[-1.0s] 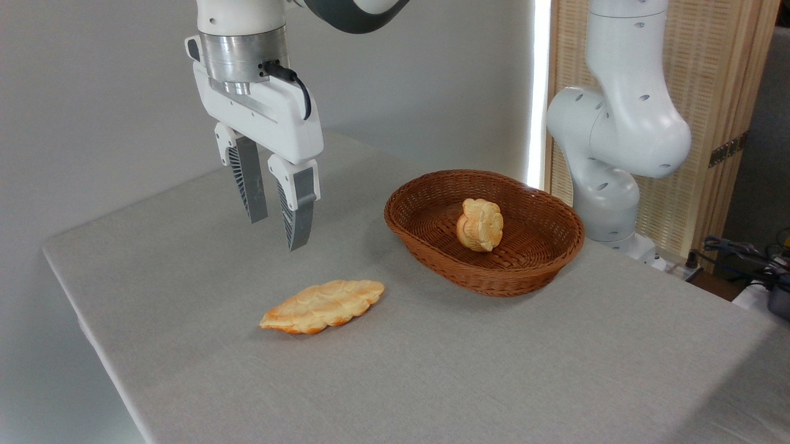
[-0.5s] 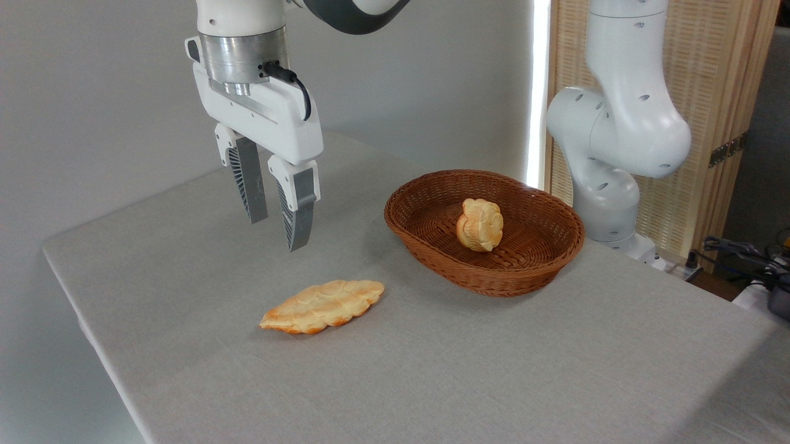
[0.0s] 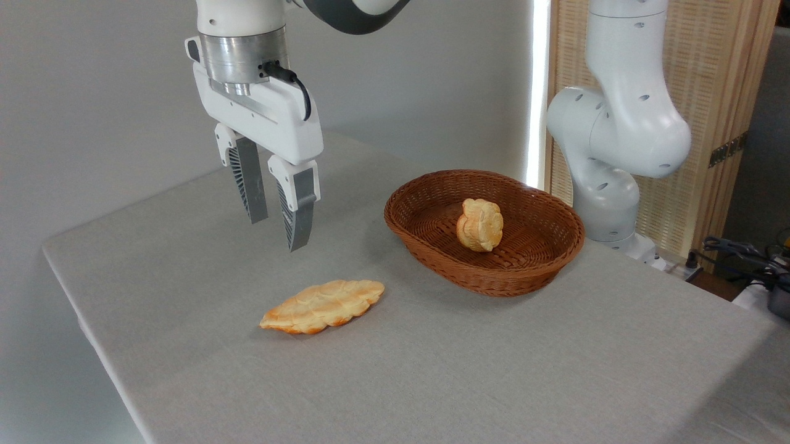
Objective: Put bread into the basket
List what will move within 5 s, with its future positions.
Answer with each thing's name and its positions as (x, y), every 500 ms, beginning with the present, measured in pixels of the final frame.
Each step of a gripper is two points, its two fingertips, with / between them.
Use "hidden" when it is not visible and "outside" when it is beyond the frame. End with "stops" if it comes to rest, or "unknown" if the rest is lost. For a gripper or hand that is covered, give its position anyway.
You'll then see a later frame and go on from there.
robot gripper: (259, 220)/(298, 248) (259, 220)/(298, 248) (259, 220)/(298, 248) (259, 220)/(298, 248) (260, 222)/(298, 250) (258, 243)/(296, 271) (263, 274)/(296, 303) (283, 287)/(307, 316) (304, 300)/(318, 328) (305, 302)/(317, 326) (304, 302)/(314, 321)

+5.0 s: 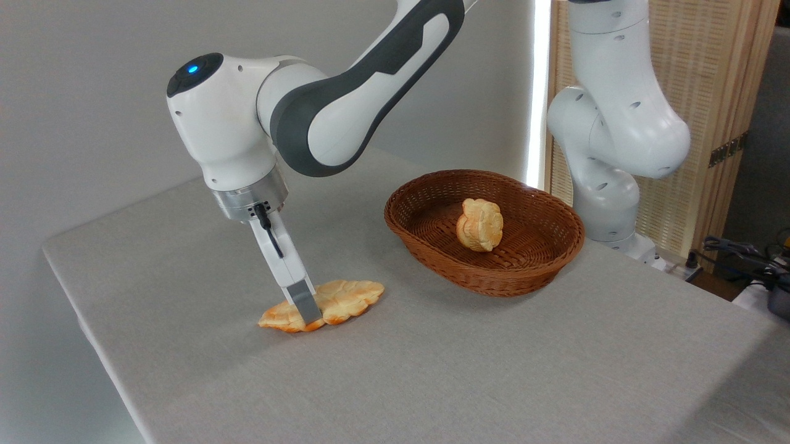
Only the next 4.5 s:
long leaf-shaped bread: (321, 305) (309, 275) (327, 221) (370, 192) (416, 189) (423, 203) (428, 215) stops
robot gripper: (304, 302)/(314, 321) (294, 269)/(303, 285) (309, 215)/(323, 229) (348, 189)/(369, 200) (394, 189)/(418, 199) (396, 193)/(427, 205) (392, 194)/(429, 209) (346, 188)/(385, 209) (287, 199)/(327, 226) (267, 212)/(307, 242)

